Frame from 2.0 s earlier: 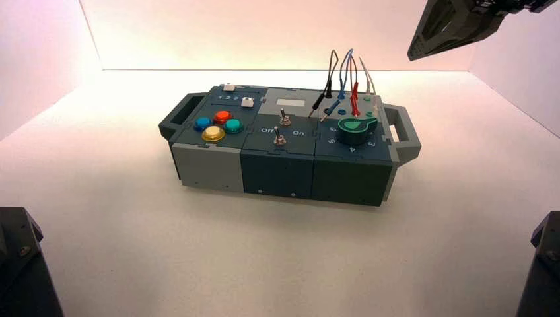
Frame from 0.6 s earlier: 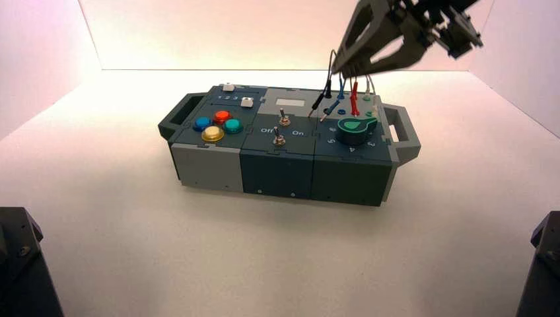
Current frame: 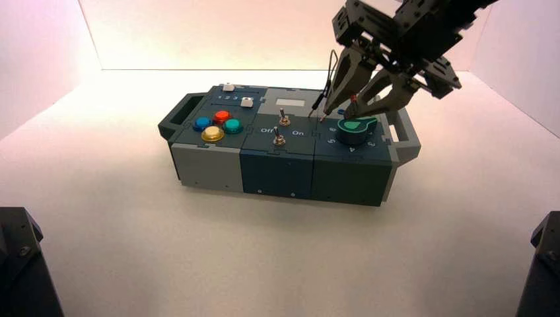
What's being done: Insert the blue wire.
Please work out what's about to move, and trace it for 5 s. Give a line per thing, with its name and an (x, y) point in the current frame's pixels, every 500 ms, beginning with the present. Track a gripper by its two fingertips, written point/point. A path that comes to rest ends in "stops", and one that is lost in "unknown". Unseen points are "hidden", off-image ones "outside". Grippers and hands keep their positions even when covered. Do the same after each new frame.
blue wire with plug: (339, 93) (339, 93) (339, 93) (339, 93) (339, 93) (339, 93) (338, 93) (337, 94) (337, 93) (339, 84) (339, 81)
robot's right gripper: (312, 97)/(363, 120) (315, 95)/(363, 117) (313, 95)/(361, 115) (307, 100)/(353, 119) (317, 98)/(363, 117) (310, 91)/(355, 110) (309, 97)/(351, 114) (325, 107)/(334, 111) (326, 102)/(333, 105) (328, 86)/(335, 88) (329, 83)/(335, 84)

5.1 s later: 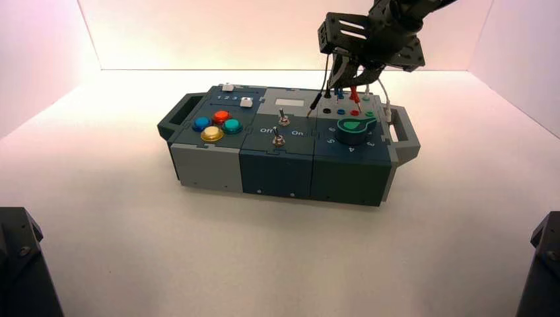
robot's right gripper: (329, 82)/(335, 83) (324, 89)/(330, 90) (325, 93)/(332, 94) (328, 93)/(334, 93) (329, 91)/(335, 90) (330, 90)/(336, 90) (330, 95)/(336, 95) (330, 95)/(336, 95) (332, 95)/(338, 94) (336, 96)/(343, 96) (336, 101)/(342, 100)

